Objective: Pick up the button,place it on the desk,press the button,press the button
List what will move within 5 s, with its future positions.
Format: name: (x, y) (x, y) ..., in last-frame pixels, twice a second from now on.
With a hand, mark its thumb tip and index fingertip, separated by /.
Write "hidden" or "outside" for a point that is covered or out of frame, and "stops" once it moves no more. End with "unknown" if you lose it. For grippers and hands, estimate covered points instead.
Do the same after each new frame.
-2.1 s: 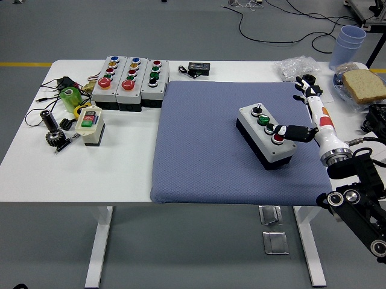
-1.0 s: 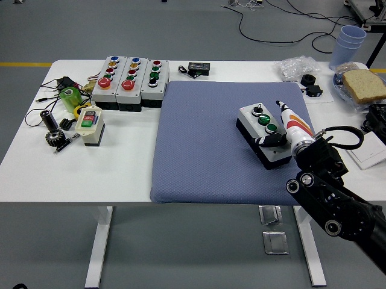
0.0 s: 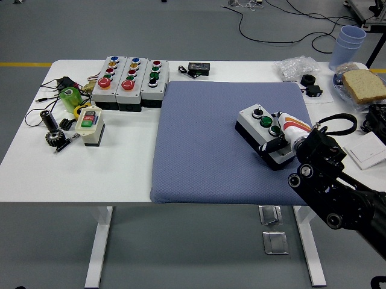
grey four-button control box: (267, 137) (268, 135) (267, 138) (247, 129) (227, 135) (224, 151) (223, 155) (224, 156) (223, 157) (222, 157) (220, 155)
white and black robot hand: (259, 149)/(272, 115) (261, 147)/(276, 116) (261, 150)/(276, 120) (247, 145)/(253, 109) (233, 153)/(225, 114) (231, 166)/(218, 129) (231, 171)/(217, 134) (231, 171)/(217, 134) (232, 171)/(216, 136) (232, 171)/(214, 134) (229, 169)/(209, 125)

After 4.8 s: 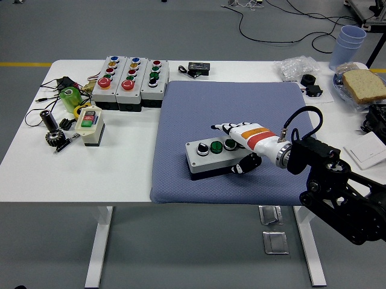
white and black robot hand: (231, 169)/(211, 127) (226, 169)/(206, 123) (215, 160)/(201, 112) (212, 157)/(200, 109) (232, 145)/(226, 92) (239, 147)/(236, 120) (242, 155)/(239, 132) (243, 163)/(241, 137) (240, 160)/(239, 135) (231, 157)/(231, 134) (228, 163)/(227, 138)

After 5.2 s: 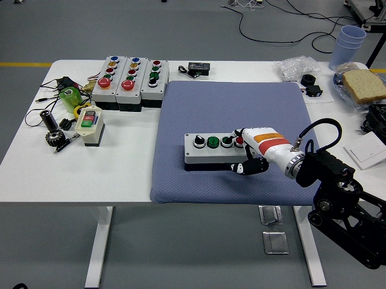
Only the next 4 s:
white and black robot hand: (230, 167)/(228, 140) (226, 162)/(227, 138) (244, 139)/(248, 118) (279, 119)/(280, 97) (315, 113)/(307, 87) (326, 122)/(316, 104) (322, 127)/(310, 110) (319, 132)/(306, 116) (318, 134)/(305, 117)

